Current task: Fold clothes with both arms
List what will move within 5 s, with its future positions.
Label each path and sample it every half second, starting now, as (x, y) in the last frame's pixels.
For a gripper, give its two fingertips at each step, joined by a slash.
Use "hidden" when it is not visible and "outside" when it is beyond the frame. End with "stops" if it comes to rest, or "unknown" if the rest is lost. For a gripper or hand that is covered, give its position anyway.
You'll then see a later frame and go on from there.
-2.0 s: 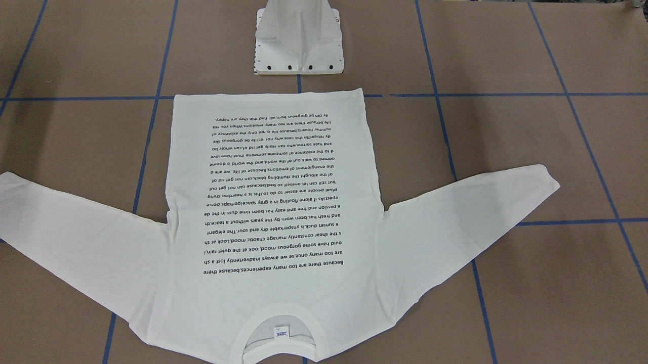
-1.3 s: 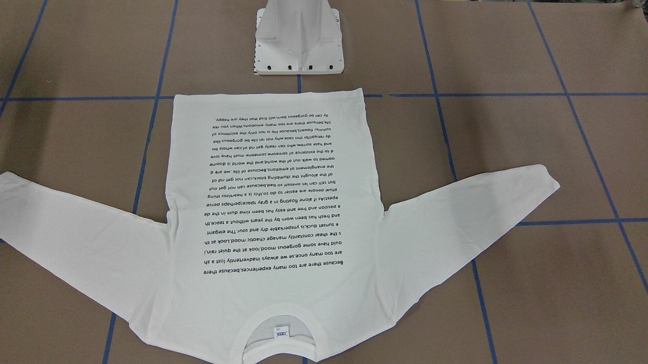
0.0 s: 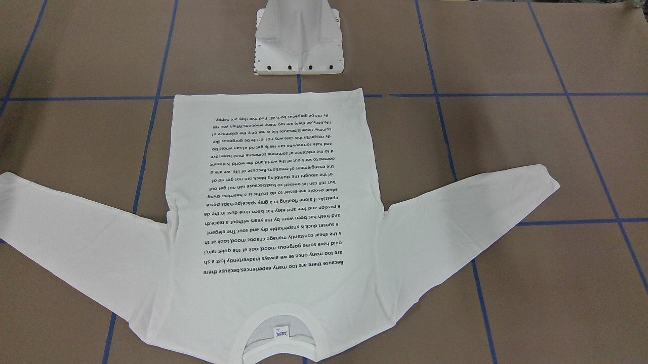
robot's right gripper: outside outside outside outside outside outside outside outside (8, 209)/(7, 210) (50, 226)/(49, 226) (151, 233)/(150, 234)

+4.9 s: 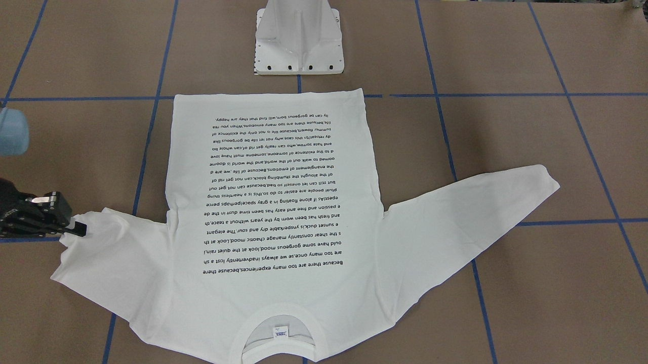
white printed long-sleeve shirt: (283, 234) (292, 234) (301, 234) stops
robot's left gripper: outside outside outside outside outside outside outside (643, 217)/(606, 214) (589, 196)/(558, 197) (572, 183)/(543, 185) (549, 173)/(523, 175)
robot's right gripper: (121, 233)/(120, 234) (248, 233)/(246, 234) (310, 229)/(309, 230) (333, 238)/(332, 239) (360, 242)/(358, 243) (390, 240)/(362, 252) (382, 242)/(341, 254) (292, 253)/(249, 260) (199, 253)/(150, 260) (145, 248)/(95, 256) (138, 247)/(89, 255)

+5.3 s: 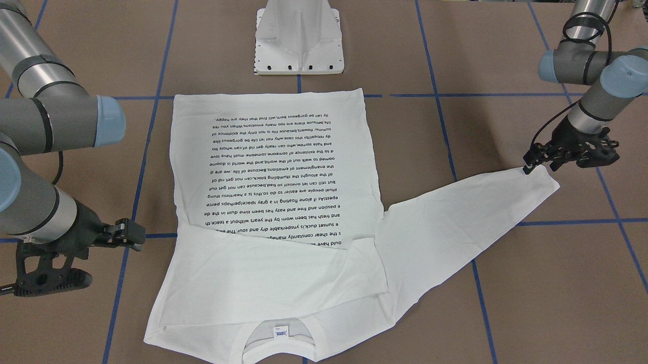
white printed long-sleeve shirt: (303, 232) (303, 232) (303, 232) (303, 232) (299, 232) (291, 232) (282, 232) (278, 232) stops
robot's left gripper: (551, 170)/(526, 173) (553, 171)/(530, 174) (544, 175)/(533, 176) (532, 175)/(532, 175) (514, 171)/(514, 171) (454, 173)/(453, 173) (375, 176)/(374, 176) (303, 204)/(302, 204) (270, 208)/(269, 208) (253, 203)/(252, 204) (242, 198)/(241, 199)
robot's right gripper: (138, 246)/(89, 254) (138, 246)/(89, 254) (136, 246)/(88, 254) (132, 245)/(83, 253) (104, 238)/(56, 246) (60, 223)/(12, 230) (40, 213)/outside stops

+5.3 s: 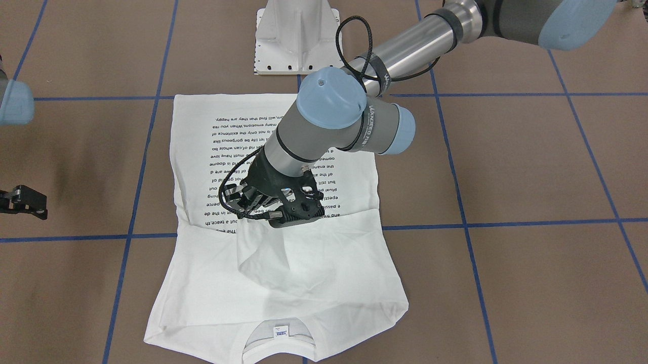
robot's left gripper: (240, 214)/(239, 214) (217, 207)/(202, 208) (231, 201)/(190, 201) (279, 187)/(241, 187) (354, 141)/(317, 140) (395, 122)/(361, 122) (393, 111)/(360, 110) (391, 109)/(357, 108) stops
robot's right gripper: (44, 216)/outside (45, 217)/outside (48, 217)/(1, 228) (58, 211)/(14, 222) (99, 173)/(59, 180) (153, 136)/(118, 140) (182, 118)/(148, 120) (191, 107)/(160, 109) (191, 104)/(163, 106) (191, 103)/(166, 105) (188, 103)/(169, 104)

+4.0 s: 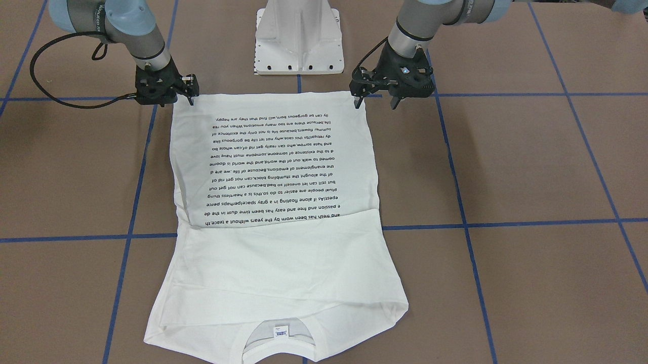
robot's left gripper: (390, 108)/(357, 107) (389, 108)/(356, 107) (389, 107)/(355, 105) (388, 106)/(355, 104) (388, 105)/(355, 103) (389, 106)/(355, 104) (389, 104)/(357, 104) (376, 91)/(348, 94) (368, 97)/(345, 100) stops
robot's right gripper: (191, 104)/(164, 106) (191, 103)/(167, 105) (188, 103)/(169, 104) (188, 102)/(170, 103) (189, 102)/(173, 102) (183, 102)/(182, 102) stops

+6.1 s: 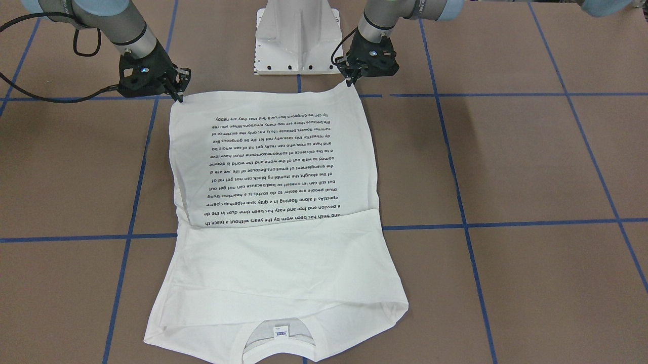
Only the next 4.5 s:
white printed long-sleeve shirt: (275, 229) (275, 209) (275, 186) (275, 156) (276, 157) (277, 174) (278, 191) (281, 205) (282, 210) (283, 212)
robot's left gripper: (350, 86)/(348, 86) (352, 72)/(351, 72) (358, 40)/(357, 40) (359, 10)/(358, 10) (364, 28)/(363, 28) (383, 68)/(381, 68) (392, 117)/(391, 118) (400, 169)/(398, 170) (396, 216)/(394, 216) (402, 236)/(400, 237)
robot's right gripper: (181, 100)/(180, 100) (170, 81)/(169, 81) (161, 45)/(160, 46) (159, 19)/(158, 19) (161, 56)/(160, 56) (150, 100)/(149, 100) (155, 153)/(153, 153) (161, 200)/(160, 200) (165, 227)/(164, 227) (172, 233)/(171, 233)

